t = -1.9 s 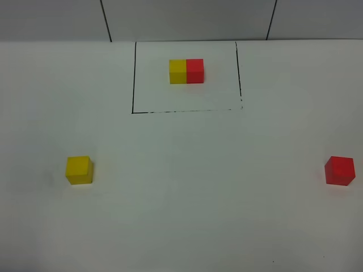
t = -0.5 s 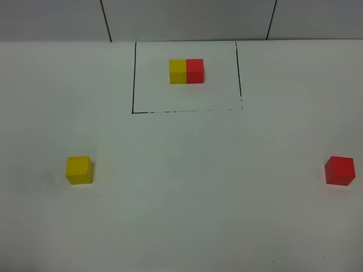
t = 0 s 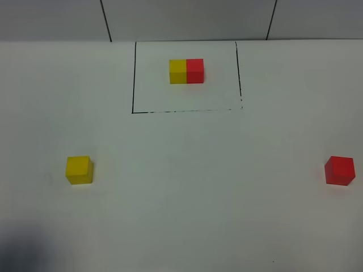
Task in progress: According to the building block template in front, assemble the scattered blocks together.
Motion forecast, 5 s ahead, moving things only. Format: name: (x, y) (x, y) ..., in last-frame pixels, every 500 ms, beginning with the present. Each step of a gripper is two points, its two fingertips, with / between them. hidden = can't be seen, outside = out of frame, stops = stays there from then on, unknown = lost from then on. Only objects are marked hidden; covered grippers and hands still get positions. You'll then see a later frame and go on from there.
yellow block: (79, 170) (79, 170) (79, 170) (79, 170) (79, 170) (77, 170) (91, 155) (134, 135) (165, 132) (176, 136) (193, 138)
left gripper: outside (47, 173)/(1, 182) (66, 171)/(16, 178) (83, 168)/(33, 175) (95, 172)/(48, 179) (93, 177)/(58, 182) (103, 162)/(82, 160) (138, 149)/(131, 134) (162, 151)/(164, 129) (170, 153)/(174, 132) (184, 155)/(189, 133)

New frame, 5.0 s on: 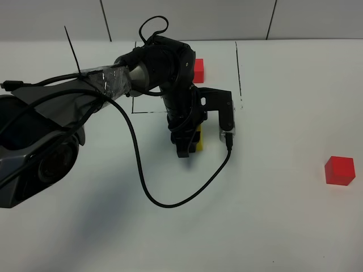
left gripper: (184, 155)/(189, 133) (184, 155)/(189, 133) (177, 140)/(178, 121) (164, 112)/(157, 101) (131, 90)/(118, 83) (54, 80)/(42, 73) outside outside outside outside outside

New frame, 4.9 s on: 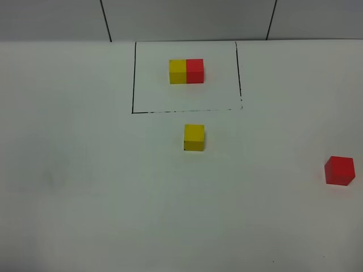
red block: (340, 171) (340, 171) (340, 171) (340, 171) (340, 171) (340, 171) (340, 171) (340, 171) (340, 171) (315, 154) (248, 133)
right gripper: outside outside outside outside outside (328, 168)/(362, 171) (321, 171)/(362, 175) (316, 180)/(362, 183) (326, 180)/(353, 182) (310, 168)/(323, 156) (259, 152)/(253, 130)

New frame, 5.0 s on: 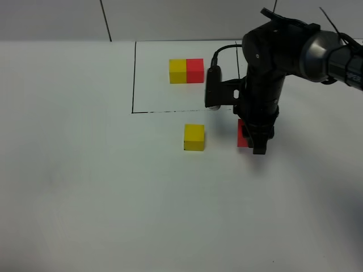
red block: (248, 133) (231, 136) (221, 138) (217, 138) stops
right gripper: (259, 152)/(253, 130) (242, 153)/(237, 131) (232, 155)/(228, 133) (227, 156)/(224, 134) (225, 157)/(222, 134) (226, 157)/(222, 134) (224, 159)/(221, 132) (227, 130)/(224, 107) (287, 69)/(278, 58) outside outside

